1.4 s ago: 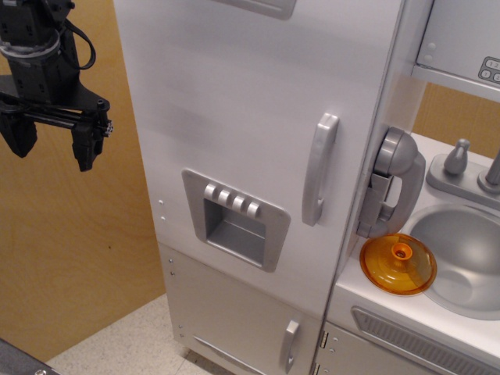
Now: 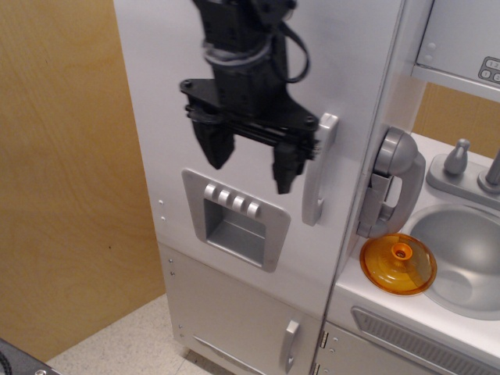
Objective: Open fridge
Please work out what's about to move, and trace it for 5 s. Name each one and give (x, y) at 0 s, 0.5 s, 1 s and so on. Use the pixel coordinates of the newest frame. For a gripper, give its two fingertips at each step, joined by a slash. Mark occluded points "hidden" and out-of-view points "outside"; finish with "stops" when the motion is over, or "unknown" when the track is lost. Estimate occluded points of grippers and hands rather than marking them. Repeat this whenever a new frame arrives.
white fridge door with dispenser: (252, 139) (252, 139) (252, 139) (252, 139) (245, 142) (227, 151) (209, 159) (208, 159) (208, 159) (207, 159) (193, 159)
black robot gripper: (217, 169)/(283, 194) (246, 161)/(311, 183) (272, 157)/(336, 177) (292, 161)/(336, 176) (278, 173)/(310, 184) (216, 191)/(267, 209) (153, 209)/(225, 234) (227, 263)/(306, 301) (316, 275)/(394, 319) (302, 235)/(379, 269) (268, 219)/(343, 248)

